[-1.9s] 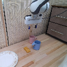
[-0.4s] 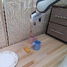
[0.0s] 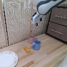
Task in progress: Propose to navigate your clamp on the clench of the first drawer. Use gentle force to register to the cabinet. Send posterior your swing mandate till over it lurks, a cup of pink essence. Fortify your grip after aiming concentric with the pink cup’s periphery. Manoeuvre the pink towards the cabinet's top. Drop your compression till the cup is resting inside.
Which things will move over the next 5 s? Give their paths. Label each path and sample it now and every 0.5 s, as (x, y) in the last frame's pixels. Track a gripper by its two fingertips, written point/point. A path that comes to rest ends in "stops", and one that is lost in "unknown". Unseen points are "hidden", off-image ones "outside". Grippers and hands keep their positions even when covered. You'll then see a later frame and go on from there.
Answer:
gripper: (40, 21)/(37, 25) (41, 21)/(37, 25) (41, 19)/(38, 25) (44, 19)/(40, 24) (47, 18)/(44, 24) (52, 16)/(49, 22) (58, 13)/(55, 19) (61, 14)/(58, 20) (62, 14)/(59, 20) (63, 16)/(60, 22) (61, 16)/(60, 19)

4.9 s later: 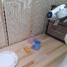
brown fabric drawer: (60, 16) (59, 17) (57, 18) stops
gripper: (62, 17)/(61, 19) (58, 18)/(58, 19) (55, 19)/(54, 20) (55, 19)/(54, 22) (54, 17)/(52, 24) (54, 20)/(51, 26) (54, 22)/(51, 28) (54, 25)/(50, 30) (52, 27)/(48, 32) (52, 27)/(47, 31) (51, 29)/(46, 33)

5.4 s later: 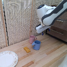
pink cup: (32, 39) (32, 39) (32, 39) (32, 39) (32, 39) (32, 39) (32, 39) (32, 39) (32, 40) (31, 38) (31, 33)
gripper: (48, 31)/(43, 34) (44, 29)/(39, 32) (41, 29)/(37, 32) (39, 31)/(34, 33) (37, 32)/(33, 34) (37, 36)/(33, 38) (37, 37)/(33, 39) (36, 38)/(33, 39) (34, 39)/(34, 39) (34, 38)/(34, 38) (33, 33)/(33, 33)

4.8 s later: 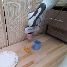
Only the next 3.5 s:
pink cup: (30, 36) (32, 30) (35, 23) (37, 14) (40, 8) (44, 3) (48, 0) (54, 0)
gripper: (33, 35)/(33, 35) (34, 29)/(34, 29) (38, 23)/(37, 23) (40, 15)/(40, 15) (43, 9)/(43, 9) (46, 2)/(46, 2) outside outside

